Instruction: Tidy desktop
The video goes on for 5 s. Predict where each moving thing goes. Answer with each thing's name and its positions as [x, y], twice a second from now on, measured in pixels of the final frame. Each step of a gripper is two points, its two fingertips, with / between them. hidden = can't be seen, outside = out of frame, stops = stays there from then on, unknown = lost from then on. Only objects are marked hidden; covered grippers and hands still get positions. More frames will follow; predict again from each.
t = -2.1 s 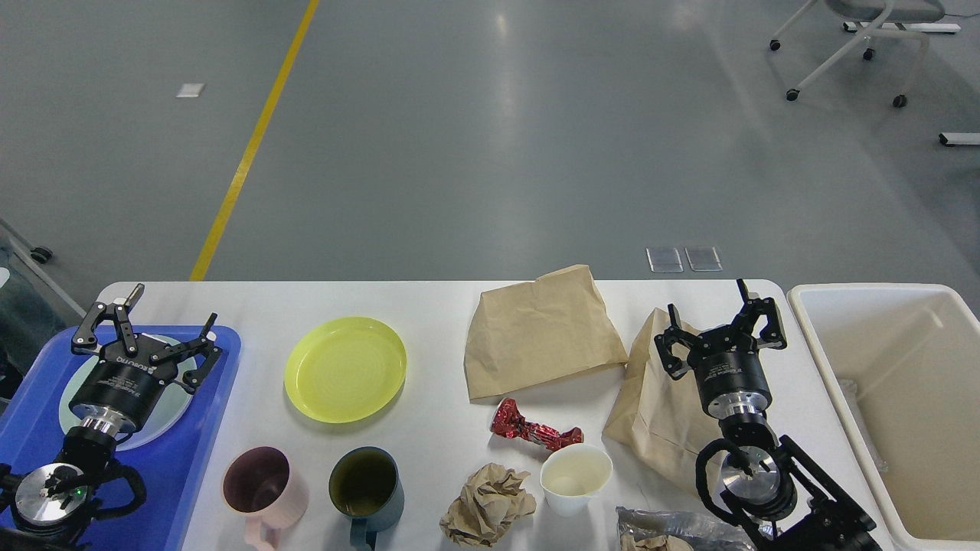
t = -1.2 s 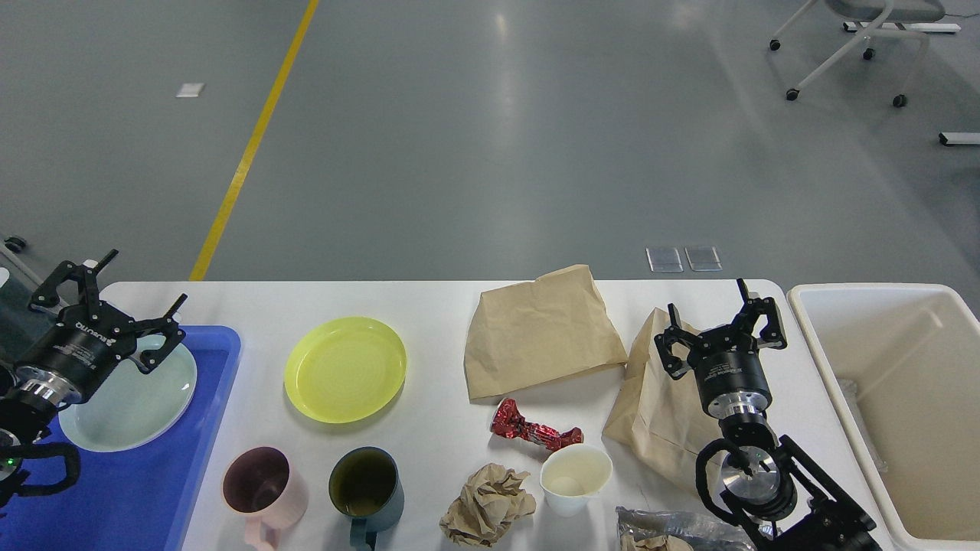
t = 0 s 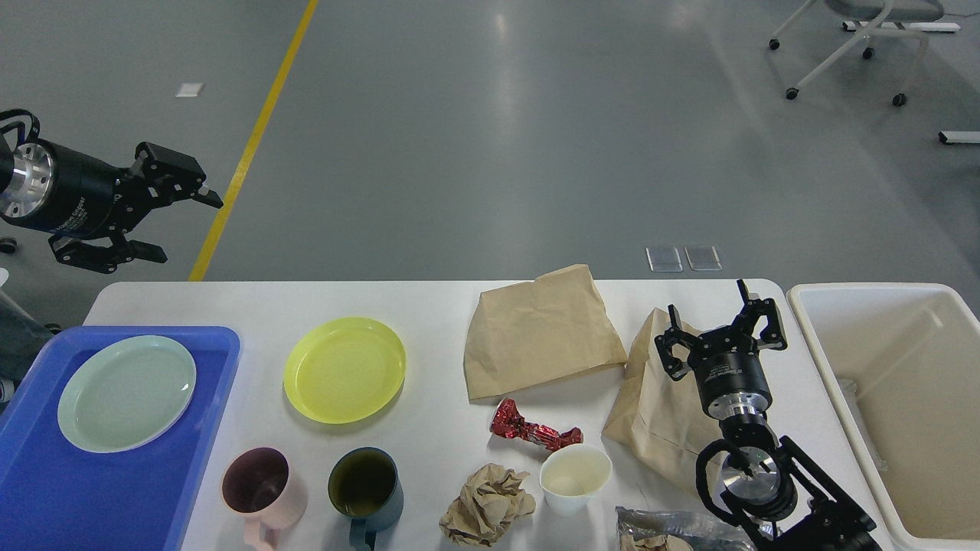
pink mug: [265, 491] [265, 491] [265, 491] [265, 491] [265, 491] [265, 491] [264, 491] [260, 491] [241, 482] [181, 439] [125, 386]
robot's left gripper: [216, 202]/[168, 253] [294, 261]/[203, 268] [258, 306]/[151, 312] [278, 360]/[189, 370] [248, 440]/[171, 449] [245, 475]/[184, 485] [236, 490]/[220, 493] [222, 498]/[222, 498] [211, 494]/[211, 494] [148, 462]/[148, 462] [80, 364]/[80, 364]

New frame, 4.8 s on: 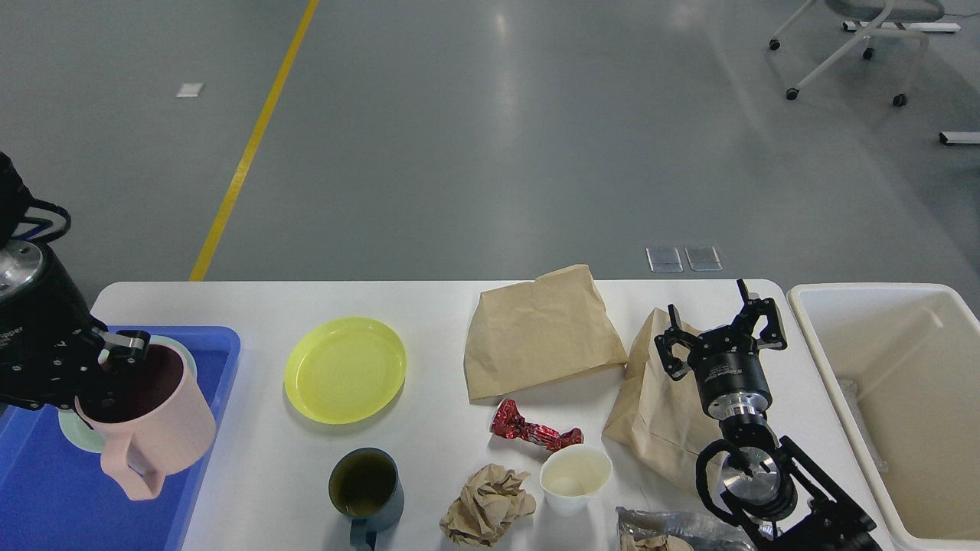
pink mug: [147, 413] [95, 348] [39, 402] [7, 479] [0, 512] stops
robot's left gripper: [102, 415]/[102, 415] [63, 314]/[63, 314] outside outside outside outside outside [169, 355]/[75, 376] [327, 342]/[233, 357] [304, 322]/[210, 330] [323, 367]/[238, 374]

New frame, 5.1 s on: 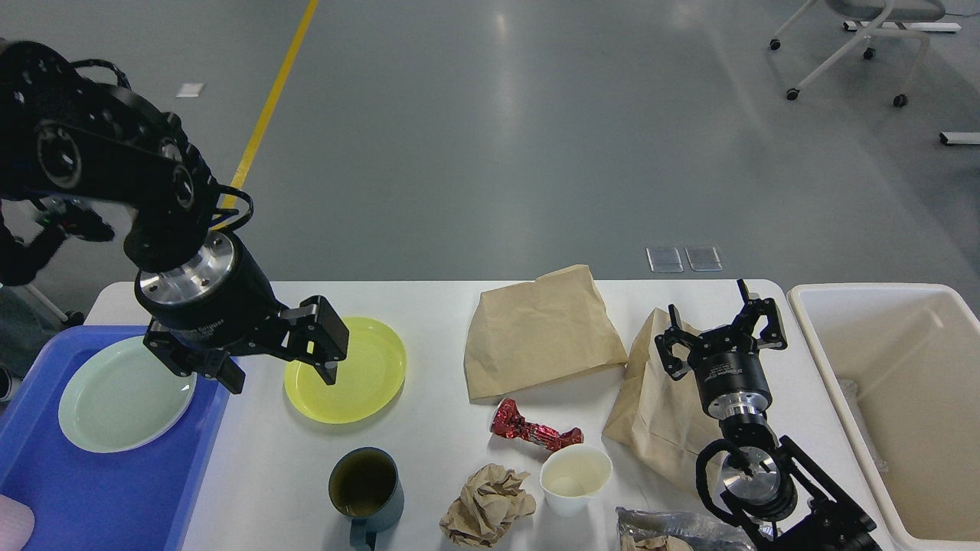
dark teal mug: [366, 491] [366, 491] [366, 491] [366, 491] [365, 484] [347, 462] [272, 407] [199, 351] [133, 393] [93, 457] [87, 490]
robot's left gripper: [327, 379]/[244, 386] [343, 458]/[270, 462] [356, 484]/[292, 489] [346, 489]/[328, 491] [333, 489]/[333, 489] [323, 467]/[323, 467] [232, 408]/[232, 408] [154, 351]/[154, 351] [104, 401]/[104, 401] [47, 483]/[47, 483] [50, 508]/[48, 508]

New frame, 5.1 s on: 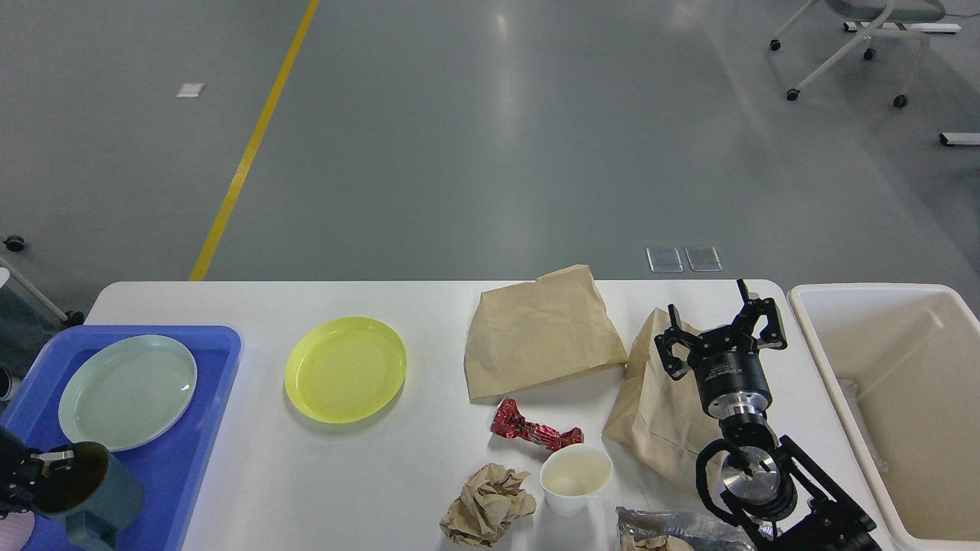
robot's left gripper: [52, 508]/[51, 509] [71, 509]/[57, 515] [98, 498]/[36, 527] [34, 440]/outside [176, 277]/[75, 279] [280, 270]/[173, 282] [267, 287]/[161, 303] [290, 319]/[216, 342] [317, 354]/[262, 385] [311, 372]/[266, 413] [328, 376]/[294, 417]

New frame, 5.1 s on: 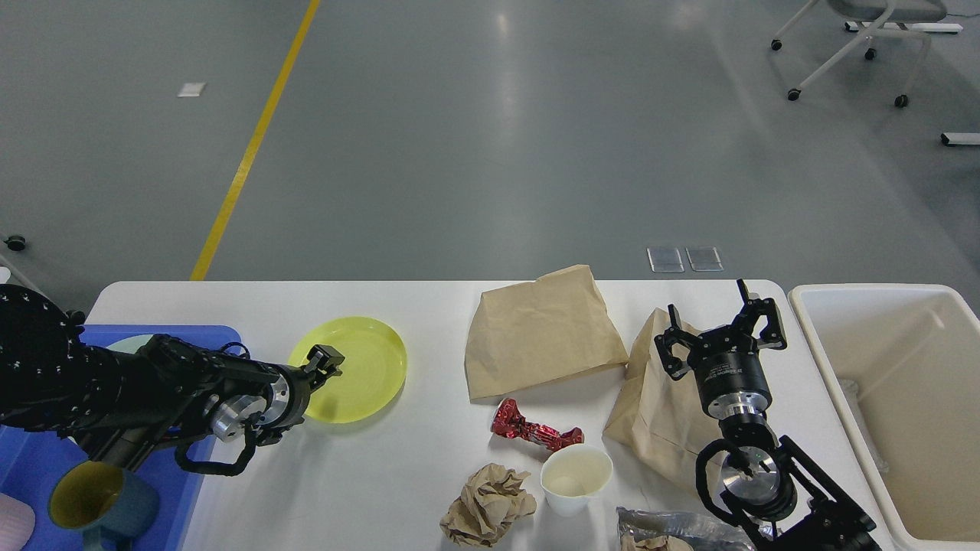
yellow plate: [346, 369] [348, 367] [348, 367] [348, 367] [348, 369] [338, 357] [316, 330] [287, 301] [233, 300] [133, 325] [101, 351]
robot's left gripper: [326, 375]/[295, 413] [322, 381]/[294, 420] [314, 396]/[301, 417] [309, 414]/[302, 427] [310, 419]/[308, 423] [315, 420]/[315, 420] [270, 385]/[270, 385] [215, 329]/[215, 329] [154, 319]/[154, 319] [29, 375]/[29, 375] [26, 393]/[26, 393]

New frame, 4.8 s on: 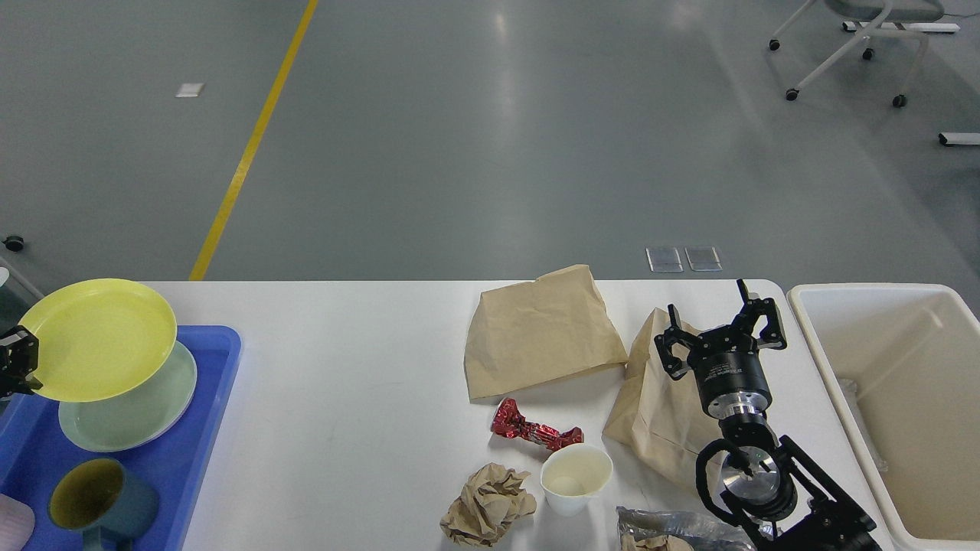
yellow plate: [96, 340] [109, 373] [108, 374] [116, 374] [102, 365] [109, 379] [107, 379] [111, 377] [120, 379] [141, 391] [150, 394]
pale green plate: [129, 393] [129, 393] [129, 393] [129, 393] [132, 394] [147, 396] stops
robot's left gripper: [24, 386]/[24, 386] [41, 420]/[41, 420] [42, 419]/[41, 420] [67, 406]/[34, 437] [60, 390]/[12, 435] [78, 413]/[34, 459] [64, 404]/[21, 449] [52, 422]/[45, 430] [63, 401]/[29, 444] [75, 395]/[34, 448] [57, 380]/[12, 438]

